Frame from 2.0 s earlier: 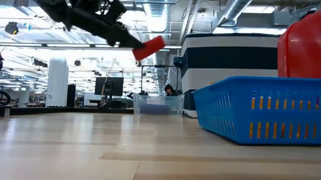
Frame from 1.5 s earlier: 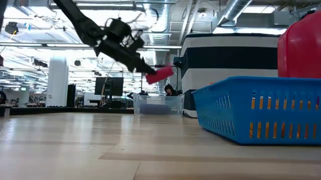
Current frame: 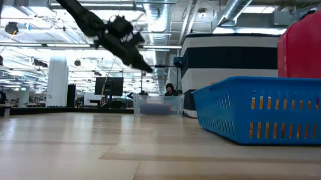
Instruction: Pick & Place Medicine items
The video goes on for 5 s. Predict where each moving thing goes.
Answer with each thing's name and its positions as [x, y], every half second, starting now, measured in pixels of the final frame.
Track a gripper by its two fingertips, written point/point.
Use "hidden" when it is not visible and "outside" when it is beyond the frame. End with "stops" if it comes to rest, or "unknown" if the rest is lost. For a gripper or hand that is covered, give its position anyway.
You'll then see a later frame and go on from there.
robot's left gripper: [153, 70]/[152, 72] [133, 39]/[131, 38] [110, 33]/[110, 33] [88, 37]/[88, 37] [83, 37]/[83, 37] [76, 33]/[76, 33] [72, 33]/[72, 33] [78, 39]/[78, 39] [78, 34]/[78, 34] stops

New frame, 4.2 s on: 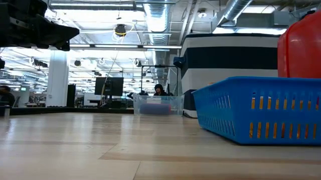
red bandage roll: [160, 109] [160, 109] [160, 109] [160, 109] [160, 109] [159, 109] [157, 109] [155, 109] [152, 109] stops
clear plastic bin: [159, 105] [159, 105] [159, 105] [159, 105] [159, 105] [156, 105] [153, 105] [151, 105] [148, 105] stops
navy and white striped fabric bin: [233, 76] [233, 76] [233, 76] [233, 76] [233, 76] [232, 73] [231, 71] [231, 69] [229, 72] stops
robot's right gripper: outside outside outside [113, 19]/[114, 28] [132, 34]/[131, 40] [170, 34]/[169, 39] [187, 19]/[182, 27] outside/[185, 5] outside outside outside

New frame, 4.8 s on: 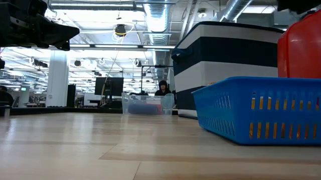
robot's right gripper: outside outside/[195, 3] [174, 29]/[168, 42] [161, 36]/[157, 46] [160, 34]/[156, 44] [187, 31]/[171, 40] [200, 58]/[195, 62] [208, 72]/[205, 76] [222, 58]/[217, 63] [223, 53]/[218, 57] [226, 65]/[220, 69]

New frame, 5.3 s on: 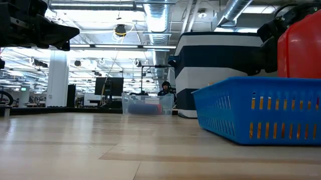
robot's right gripper: [231, 68]/[224, 72] [244, 73]/[237, 78] [251, 54]/[244, 59] [255, 41]/[246, 48] [254, 45]/[246, 52] stops

